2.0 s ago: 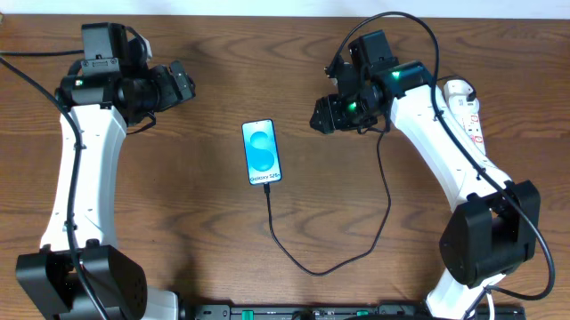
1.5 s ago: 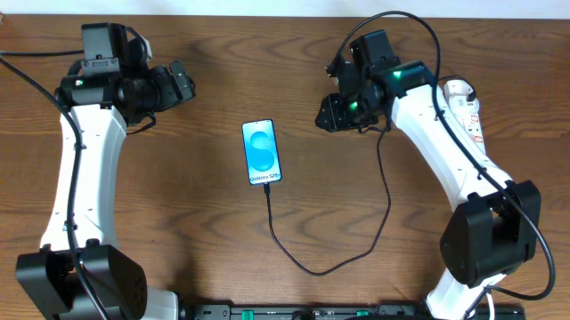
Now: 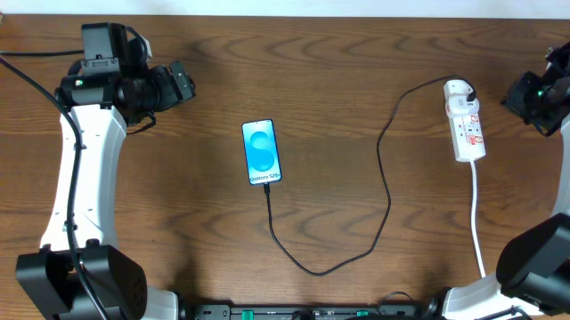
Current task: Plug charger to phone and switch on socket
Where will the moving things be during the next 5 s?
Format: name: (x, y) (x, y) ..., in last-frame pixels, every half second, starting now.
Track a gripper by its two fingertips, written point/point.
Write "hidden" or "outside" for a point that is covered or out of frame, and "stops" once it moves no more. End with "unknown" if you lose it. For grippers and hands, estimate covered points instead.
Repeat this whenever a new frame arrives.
robot's right gripper: (516, 93)/(516, 93) (516, 93)/(516, 93) (495, 110)/(495, 110) (492, 105)/(492, 105) (485, 107)/(485, 107) (483, 107)/(483, 107) (480, 111)/(480, 111) (481, 110)/(481, 110) (526, 109)/(526, 109) (521, 64)/(521, 64) (400, 76)/(400, 76)

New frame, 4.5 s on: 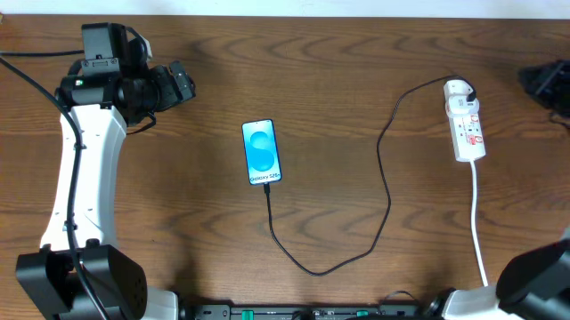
robot's right gripper: (521, 64)/(521, 64) (400, 76)/(400, 76) (358, 98)/(361, 98) (367, 111)/(416, 94) (382, 111)/(436, 94) (392, 112)/(448, 94) (409, 155)/(465, 141) (401, 182)/(452, 170) (397, 186)/(447, 175) stops

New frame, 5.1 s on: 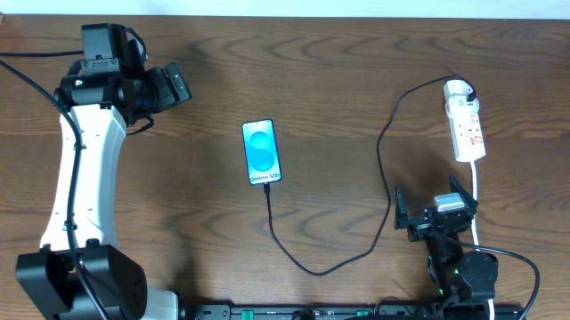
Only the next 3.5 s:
robot's left gripper: (146, 105)/(186, 87) (120, 105)/(165, 88) (129, 164)/(177, 156) (142, 187)/(188, 184) stops

